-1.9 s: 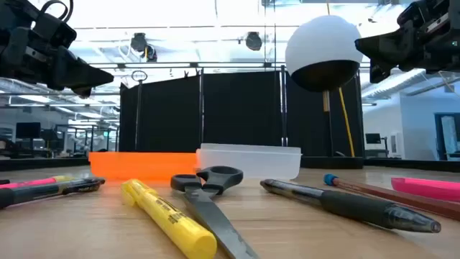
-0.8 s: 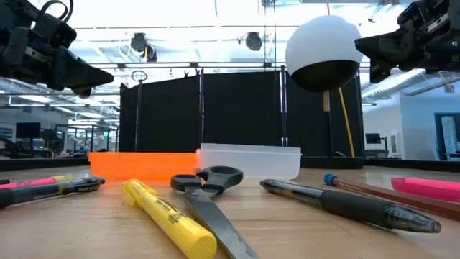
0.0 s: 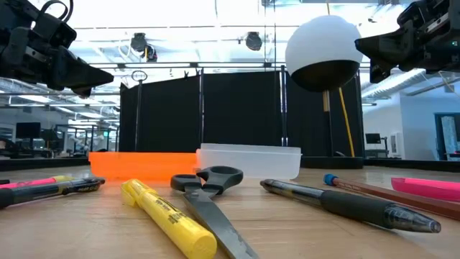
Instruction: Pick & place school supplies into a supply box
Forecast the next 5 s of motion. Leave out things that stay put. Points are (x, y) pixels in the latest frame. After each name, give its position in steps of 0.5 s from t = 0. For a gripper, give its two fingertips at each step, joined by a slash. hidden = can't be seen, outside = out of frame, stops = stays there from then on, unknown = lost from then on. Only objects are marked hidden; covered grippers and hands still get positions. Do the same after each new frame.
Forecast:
robot's left gripper: (113, 79)/(111, 78) (113, 79)/(111, 78) (113, 79)/(111, 78) (113, 79)/(111, 78) (113, 79)/(111, 78) (114, 77)/(111, 76) (114, 75)/(112, 73) (113, 56)/(113, 55) (83, 63)/(83, 62) outside outside

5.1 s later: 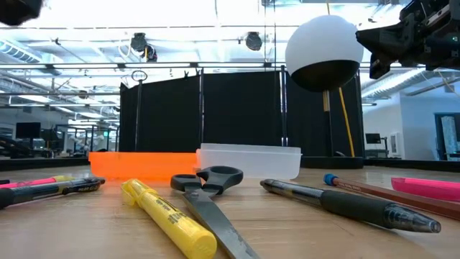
black marker: (4, 182) (4, 182) (4, 182) (6, 182) (17, 184) (27, 119) (154, 85) (236, 86) (246, 138) hidden hidden
pink pencil with yellow eraser: (33, 183) (33, 183) (33, 183) (33, 183) (47, 189) stops
robot's left gripper: outside outside outside outside outside outside (173, 52)/(177, 49) (237, 90)/(240, 87) (247, 140)/(250, 137) (243, 158)/(246, 156) (241, 157)/(255, 148)

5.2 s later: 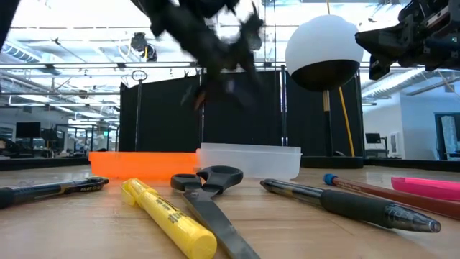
robot's left gripper: (256, 101)/(267, 88) outside outside (107, 40)/(107, 40) (106, 64)/(106, 64) (112, 63)/(111, 62) (117, 68)/(116, 68) (118, 49)/(117, 49) stops
robot's right gripper: (357, 50)/(357, 50) (357, 49)/(357, 49) (356, 54)/(356, 54) (354, 65)/(354, 65) (345, 89)/(345, 89) (347, 90)/(347, 90) (359, 47)/(359, 47) outside outside outside outside

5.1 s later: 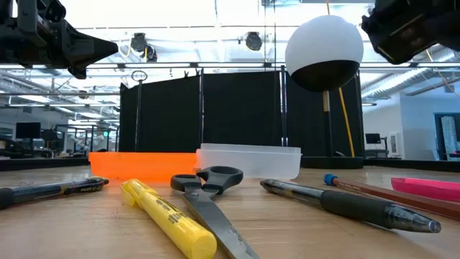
pink highlighter: (430, 189) (430, 189) (430, 189) (415, 194) (407, 136) (349, 71) (250, 74) (226, 138) hidden hidden hidden
red pencil with blue eraser: (399, 197) (399, 197) (399, 197) (382, 205) stops
robot's right gripper: outside outside outside outside outside (345, 47)/(347, 50) (237, 70)/(239, 72) (224, 148)/(226, 149) (235, 166)/(238, 168) (231, 160)/(242, 167) (252, 43)/(257, 56)

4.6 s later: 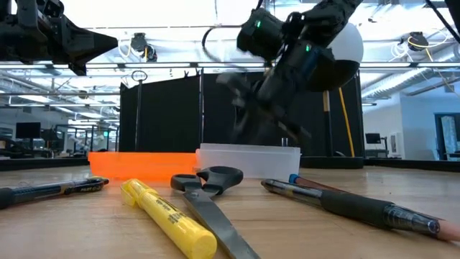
black Pilot pen: (47, 191) (47, 191) (47, 191) (47, 191) (47, 191) (47, 191) (47, 191) (47, 191) (47, 191) (47, 191) (62, 154)
robot's left gripper: (118, 42)/(117, 40) (118, 42)/(117, 41) (118, 50)/(118, 49) (120, 55)/(119, 54) (119, 76)/(119, 75) (126, 55)/(126, 55) (131, 57)/(131, 57) (111, 106)/(111, 105) (108, 142)/(110, 141) (99, 160)/(110, 160) (93, 167)/(104, 169)
robot's right gripper: (228, 147)/(241, 155) (271, 30)/(274, 39) (332, 31)/(332, 31) (358, 33)/(358, 33) (361, 46)/(361, 46) (363, 41)/(363, 41) (363, 39)/(363, 39) (362, 37)/(362, 37) (361, 24)/(361, 24) (362, 30)/(362, 30) (362, 32)/(362, 32)

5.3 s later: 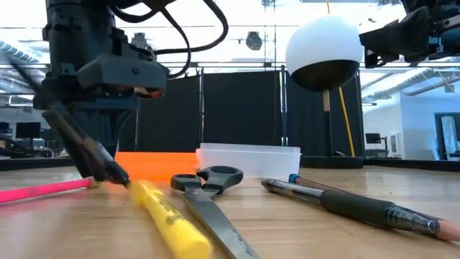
pink pencil with yellow eraser: (47, 189) (45, 189) (47, 188) (61, 131) (124, 90) (216, 83) (242, 135) (233, 147) hidden hidden hidden
black Pilot pen: (73, 127) (27, 176) hidden hidden hidden hidden hidden hidden hidden hidden hidden
robot's left gripper: (88, 178)/(99, 181) (82, 185)/(93, 189) (81, 205)/(87, 208) (117, 139)/(118, 138) (168, 66)/(170, 65) (230, 82)/(231, 81) (245, 127)/(246, 126) (236, 141)/(237, 140) (233, 146)/(238, 144) (243, 123)/(249, 119) (179, 4)/outside

